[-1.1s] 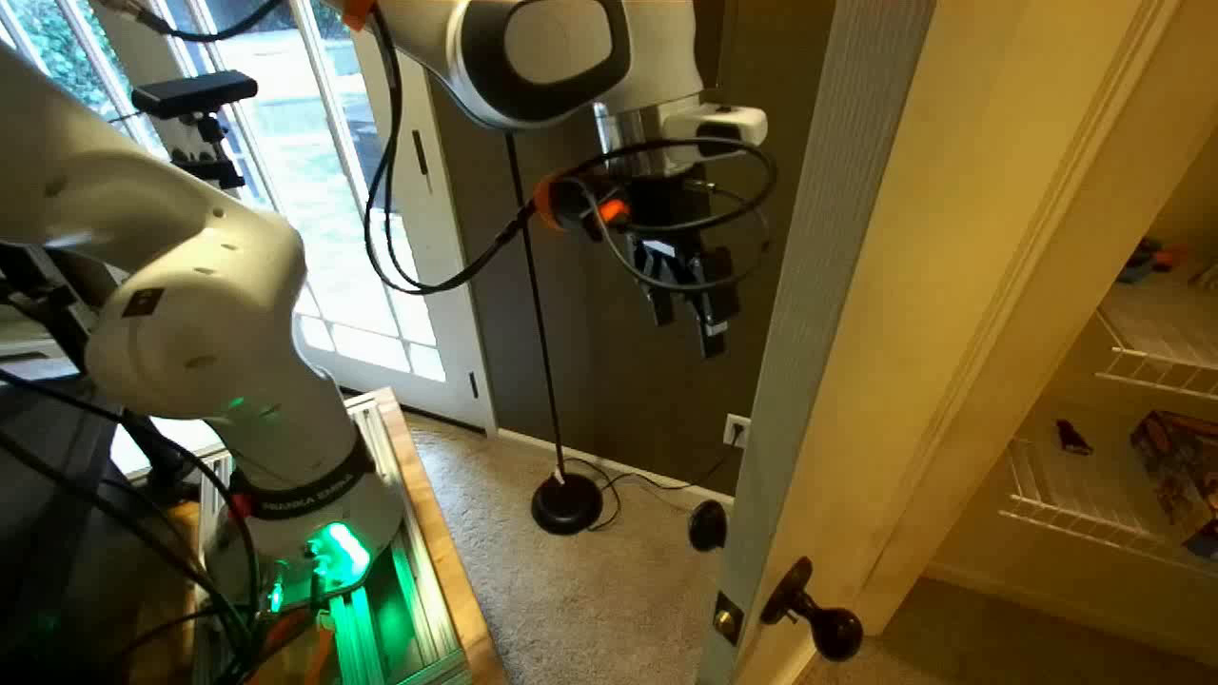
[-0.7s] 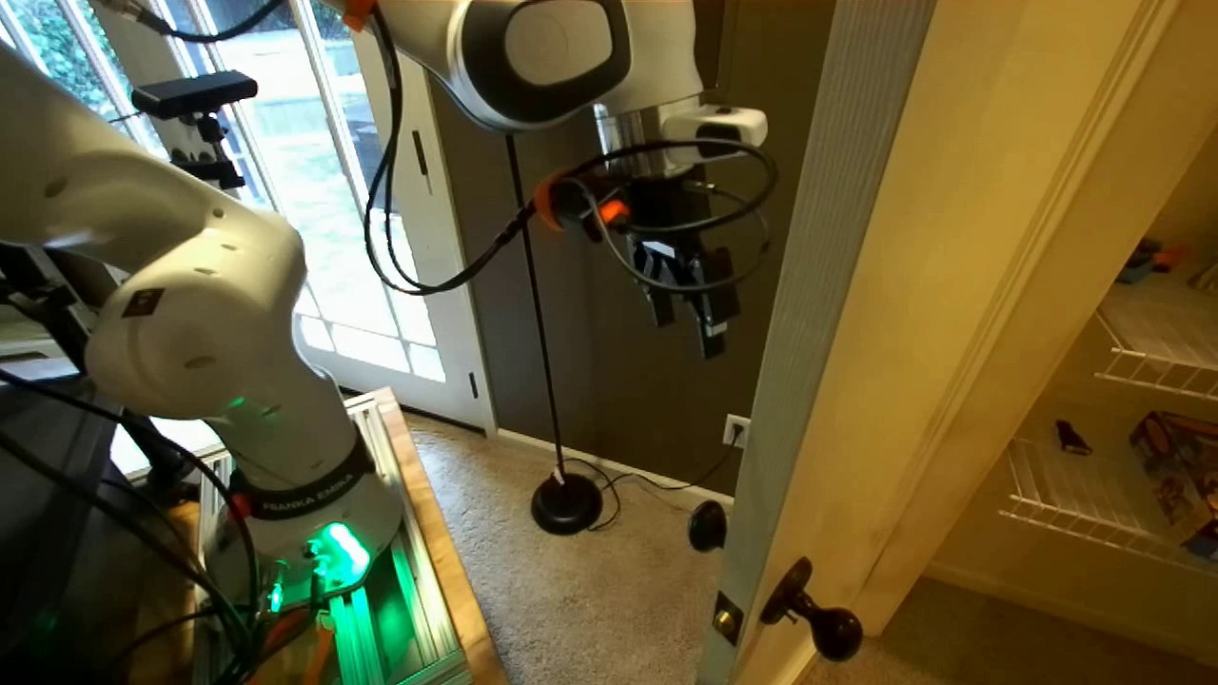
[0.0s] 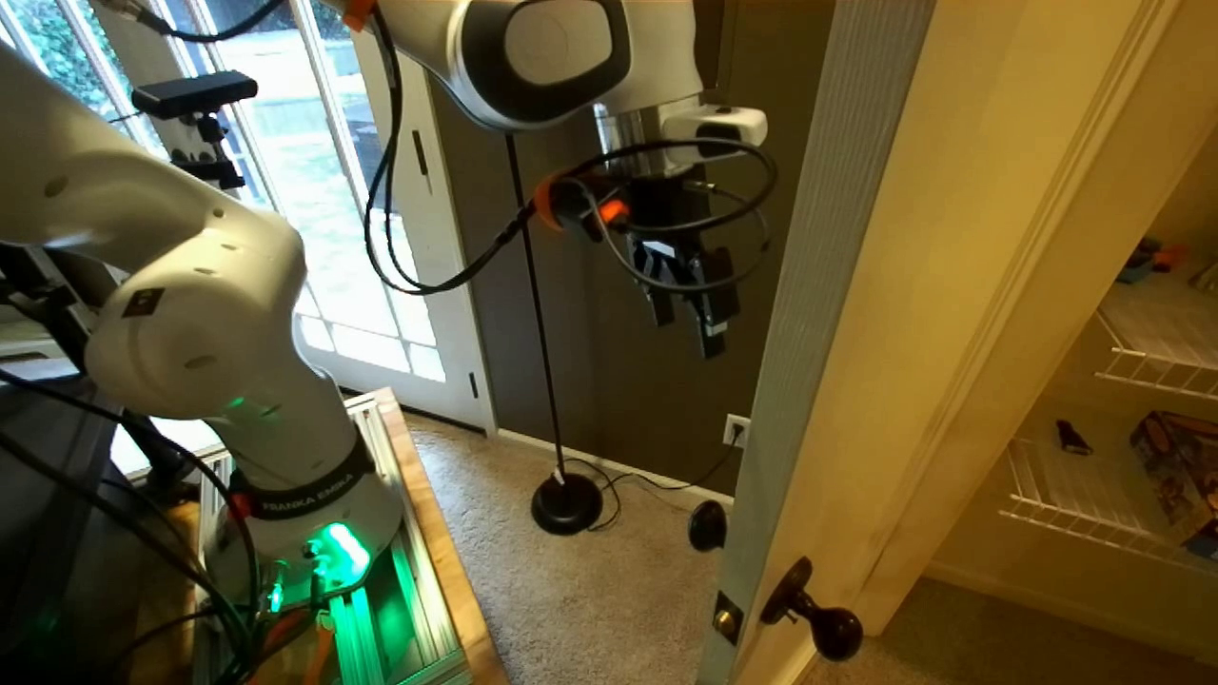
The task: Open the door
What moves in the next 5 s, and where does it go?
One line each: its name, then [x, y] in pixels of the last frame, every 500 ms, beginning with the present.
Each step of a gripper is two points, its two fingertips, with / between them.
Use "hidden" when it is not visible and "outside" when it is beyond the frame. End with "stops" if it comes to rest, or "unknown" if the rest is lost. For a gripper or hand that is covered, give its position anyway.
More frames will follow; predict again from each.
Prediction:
white paneled door with dark knob: [898, 289] [898, 289] [898, 289] [898, 289] [898, 289] [899, 289] [911, 290] [922, 292] [924, 293] [914, 291] [893, 290]
gripper: [714, 352]/[669, 325] [680, 377]/[649, 337] [586, 403]/[595, 344] [547, 414]/[596, 337] [556, 421]/[631, 321] [598, 439]/[701, 301] [713, 430]/[819, 276] [755, 445]/[872, 282] [751, 471]/[880, 309] [768, 478]/[917, 320] [800, 421]/[919, 279]

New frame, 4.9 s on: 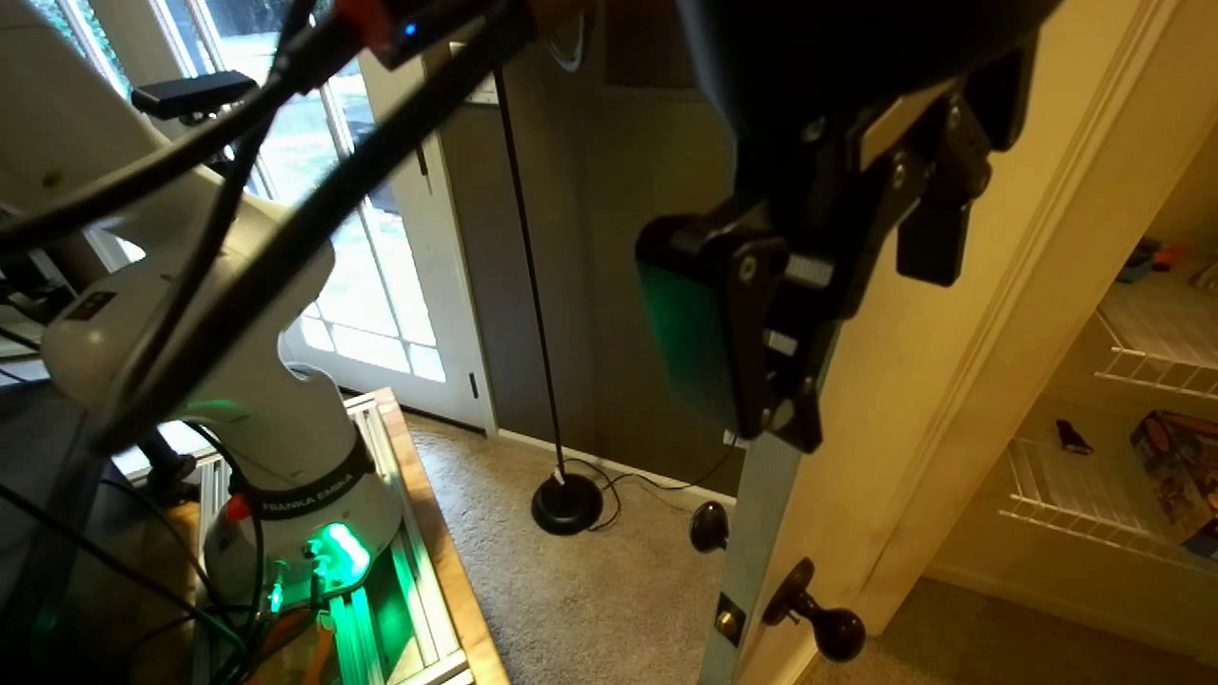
white paneled door with dark knob: [900, 289] [875, 292] [834, 300] [803, 307] [786, 308] [781, 303] [785, 295] [798, 288] [807, 285] stops
gripper: [795, 437]/[925, 290] [780, 388]/[862, 260] [662, 365]/[700, 260] [616, 324]/[609, 242] [632, 279]/[600, 218] [607, 252]/[570, 201] [612, 200]/[575, 150] [609, 163]/[573, 116] [646, 191]/[612, 154] [705, 238]/[670, 211] [658, 295]/[625, 274]

